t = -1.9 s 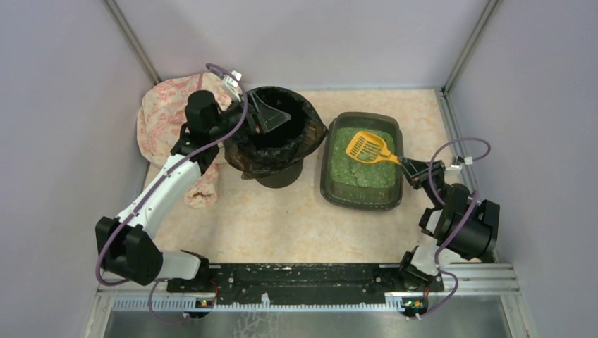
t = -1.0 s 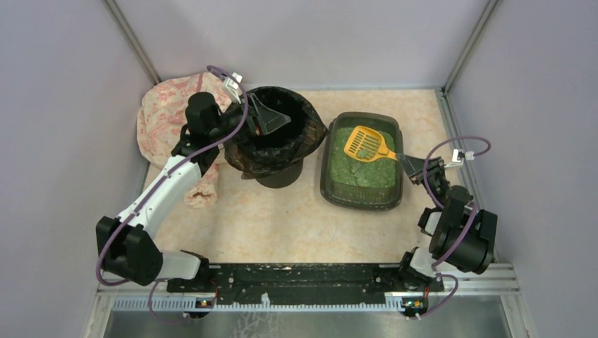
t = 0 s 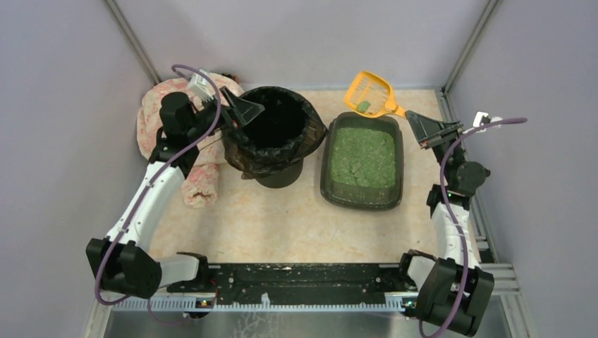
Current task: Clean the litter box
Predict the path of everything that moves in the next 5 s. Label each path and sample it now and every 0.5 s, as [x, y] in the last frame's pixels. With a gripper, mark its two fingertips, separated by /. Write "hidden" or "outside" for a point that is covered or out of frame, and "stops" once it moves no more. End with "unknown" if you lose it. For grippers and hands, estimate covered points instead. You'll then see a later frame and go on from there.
yellow slotted litter scoop: [374, 96] [323, 95] [284, 106] [267, 114] [307, 86] [377, 88] [372, 142] [367, 156] [358, 156] [354, 157] [354, 159]
green litter clump: [363, 106] [314, 106] [283, 114] hidden hidden hidden hidden hidden hidden hidden hidden
green litter clump: [355, 169] [355, 169] [355, 169] hidden [355, 169] [355, 169] [355, 169] [351, 166] [343, 162] [337, 162] [337, 162]
robot's left gripper: [248, 111]/[262, 106] [236, 107]/[250, 102] [230, 111]/[243, 104] stops
robot's right gripper: [408, 111]/[409, 111] [359, 94]/[360, 95] [297, 107]/[300, 106] [272, 119]/[276, 116] [291, 96]/[295, 93] [397, 98]/[402, 98] [379, 149]/[383, 149] [382, 149]/[385, 150] [371, 153]/[373, 155] [368, 154]/[369, 155] [372, 157]/[373, 158]

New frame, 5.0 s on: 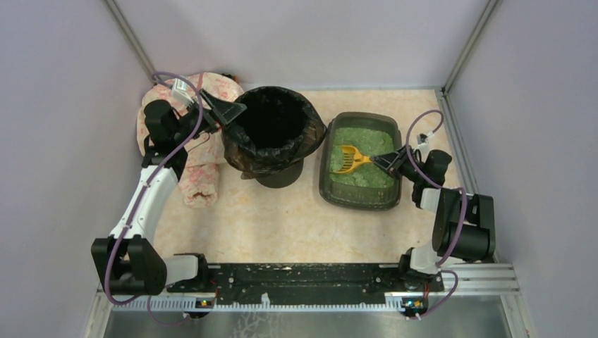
yellow slotted litter scoop: [353, 160] [363, 155] [375, 150] [378, 150] [375, 149] [371, 149] [374, 149] [375, 151] [371, 154] [371, 152] [365, 152]
green litter clump: [336, 162] [346, 158] [361, 150] [365, 147] [363, 149] [360, 152] [363, 154] [366, 156] [360, 158] [360, 155] [353, 155]
robot's right gripper: [372, 157]/[373, 158] [383, 155]/[384, 156] [400, 157]/[401, 159] [404, 163]/[404, 165] [405, 159]/[404, 161] [403, 159]/[402, 161] [400, 160]/[400, 162] [402, 162]/[402, 164] [398, 165]/[398, 167] [397, 160]/[397, 162] [393, 162]/[392, 164]

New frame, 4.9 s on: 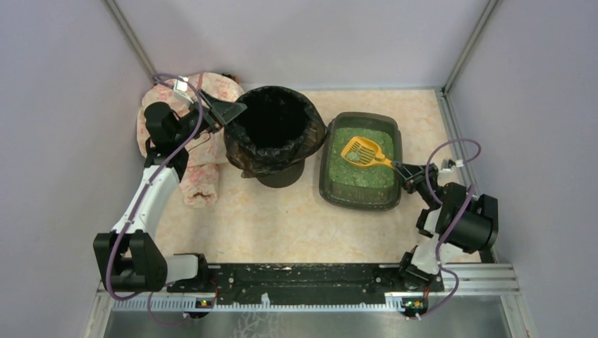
yellow slotted litter scoop: [365, 153] [366, 142] [374, 117] [345, 94] [297, 107] [286, 106] [283, 100] [380, 65] [372, 113] [361, 143] [369, 146]
green litter clump: [353, 156] [353, 146] [361, 123] [331, 101] [287, 116] [275, 133] hidden hidden hidden hidden hidden
robot's left gripper: [238, 113]/[245, 106] [238, 113]/[245, 106] [238, 113]/[245, 106] [238, 113]/[245, 106] [238, 113]/[245, 106] [238, 113]/[245, 106] [238, 113]/[245, 106] [238, 113]/[245, 106] [238, 113]/[245, 106] [232, 106]/[242, 102] [252, 82]/[266, 80]
robot's right gripper: [393, 161]/[393, 163] [396, 153]/[395, 154] [406, 128]/[406, 129] [377, 101]/[377, 102] [321, 104]/[323, 105] [292, 106]/[296, 103] [288, 110]/[292, 107] [392, 84]/[397, 84] [388, 128]/[392, 129] [374, 137]/[378, 138] [388, 131]/[391, 133]

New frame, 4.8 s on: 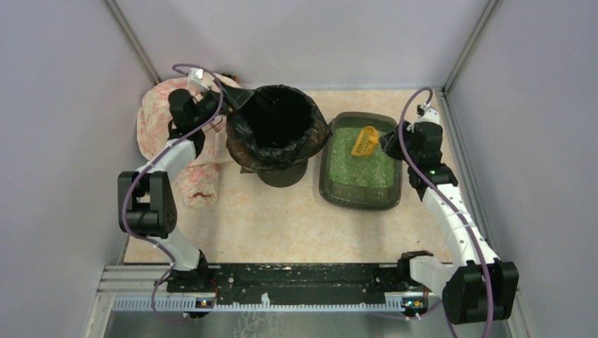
yellow slotted litter scoop: [367, 141] [372, 157] [377, 172] [365, 166] [364, 157] [369, 153] [364, 155] [356, 155] [359, 146] [366, 142] [368, 151]
robot's left gripper: [243, 95]/[254, 91] [245, 79]/[262, 76] [248, 62]/[263, 57] [256, 67]/[270, 62] [258, 71]/[271, 67] [259, 71]/[272, 67] [260, 75]/[272, 70] [262, 76]/[274, 72] [263, 76]/[274, 72] [268, 75]/[279, 72] [268, 76]/[279, 72]
robot's right gripper: [382, 137]/[386, 139] [391, 140]/[395, 141] [390, 163]/[394, 165] [379, 151]/[383, 152] [374, 143]/[377, 144] [388, 136]/[392, 138] [381, 147]/[385, 148] [370, 144]/[372, 146] [376, 130]/[379, 131] [382, 132]/[385, 133] [384, 140]/[387, 141]

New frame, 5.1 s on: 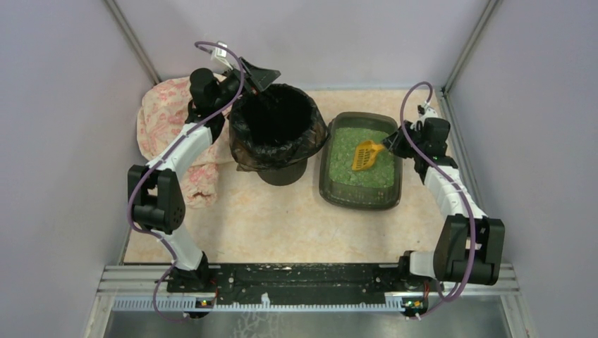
yellow slotted litter scoop: [368, 154] [365, 141] [358, 149] [351, 152] [347, 154] [351, 155] [360, 146] [366, 143] [371, 141] stops
small green litter clump: hidden hidden hidden hidden hidden hidden [345, 147] [353, 147] [360, 147] [363, 149] [363, 151]
robot's right gripper: [383, 141]/[386, 142] [383, 128]/[386, 129] [371, 137]/[374, 138] [364, 139]/[367, 140] [361, 144]/[363, 145] [370, 147]/[371, 149] [385, 140]/[386, 142] [396, 147]/[397, 149] [401, 143]/[401, 145] [399, 147]/[399, 149] [401, 148]/[401, 150]

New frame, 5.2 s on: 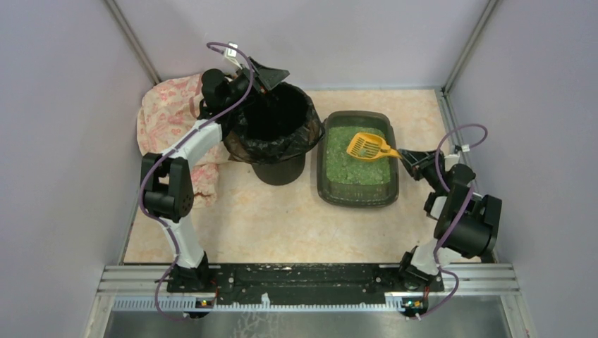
yellow slotted litter scoop: [371, 148] [374, 146] [378, 127] [358, 96] [310, 90] [284, 107] [305, 96] [356, 127] [371, 157] [361, 158] [349, 157]
small green litter clump: [363, 152] [367, 151] [370, 134] [348, 102] [303, 101] [277, 123] hidden hidden hidden hidden hidden
robot's left gripper: [278, 76]/[287, 71] [278, 76]/[287, 71] [275, 67]/[286, 62] [270, 64]/[282, 60] [249, 67]/[261, 60] [248, 67]/[260, 61] [249, 68]/[260, 62] [252, 73]/[262, 66] stops
robot's right gripper: [400, 150]/[399, 152] [402, 150]/[402, 152] [407, 131]/[408, 133] [390, 90]/[391, 92] [337, 79]/[338, 81] [294, 98]/[297, 96] [330, 70]/[333, 70] [384, 107]/[388, 108] [384, 142]/[387, 144] [376, 149]/[380, 150] [363, 148]/[366, 149]

